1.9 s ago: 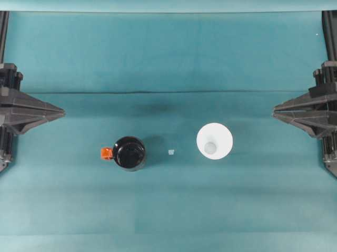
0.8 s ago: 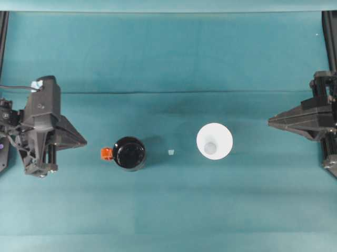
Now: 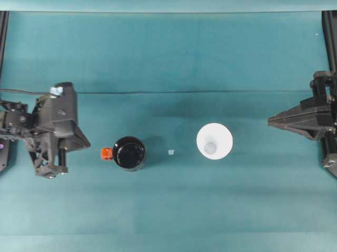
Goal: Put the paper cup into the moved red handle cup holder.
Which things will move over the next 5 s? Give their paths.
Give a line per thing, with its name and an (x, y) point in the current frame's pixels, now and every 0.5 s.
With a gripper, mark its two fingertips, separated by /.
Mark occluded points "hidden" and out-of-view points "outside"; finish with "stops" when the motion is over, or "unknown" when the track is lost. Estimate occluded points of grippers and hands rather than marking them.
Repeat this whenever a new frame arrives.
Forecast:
black cup holder with red handle: (127, 153) (127, 153) (127, 153) (127, 153) (127, 153) (127, 153) (127, 152) (129, 149) (127, 142) (129, 133) (149, 128)
robot's left gripper: (94, 142)/(94, 148) (97, 129)/(98, 163) (110, 137)/(112, 169) (113, 140)/(115, 171) (114, 138)/(116, 169) (114, 140)/(116, 169) (119, 151)/(120, 160) (116, 152)/(117, 161) (118, 137)/(118, 146) (115, 131)/(115, 141) (137, 121)/(137, 132)

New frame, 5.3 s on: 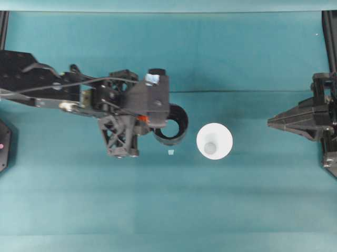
black cup holder with red handle: (167, 124) (165, 133) (165, 145) stops
robot's left gripper: (156, 121)/(156, 132) (155, 129)/(155, 139) (155, 143)/(155, 152) (157, 144)/(157, 154) (158, 144)/(157, 153) (158, 139)/(157, 159) (157, 133)/(156, 163) (134, 122)/(131, 155) (115, 120)/(112, 155) (112, 120)/(109, 154) (110, 120)/(107, 154)
robot's right gripper: (271, 122)/(271, 122) (271, 122)/(271, 122) (271, 120)/(271, 120) (271, 121)/(271, 121) (271, 121)/(271, 121) (271, 120)/(271, 120) (271, 121)/(271, 121) (271, 122)/(271, 122) (266, 116)/(266, 115) (246, 135)/(254, 102) (220, 136)/(235, 107)

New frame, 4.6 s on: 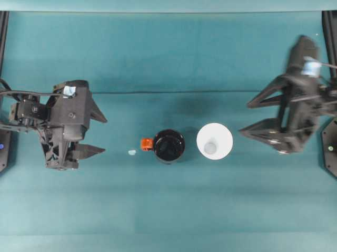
white paper cup: (214, 141) (214, 141) (214, 141) (214, 141) (214, 141) (210, 135) (198, 125) (184, 131) (173, 137) (172, 140) (170, 143)
robot's right gripper: (240, 135)/(250, 103) (215, 137)/(232, 109) (212, 142)/(230, 117) (213, 141)/(231, 118) (220, 132)/(221, 130) (218, 131)/(218, 131) (202, 111)/(202, 111) (185, 112)/(185, 111) (176, 126)/(176, 125) (174, 128)/(174, 128) (174, 131)/(174, 131)

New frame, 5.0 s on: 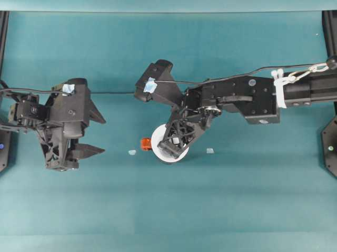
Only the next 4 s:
robot's right gripper: (174, 131)/(174, 131) (168, 140)/(179, 124) (165, 147)/(180, 122) (165, 138)/(180, 112) (182, 139)/(194, 111) (186, 139)/(197, 110) (198, 138)/(205, 108) (203, 138)/(210, 107) (203, 138)/(210, 108)

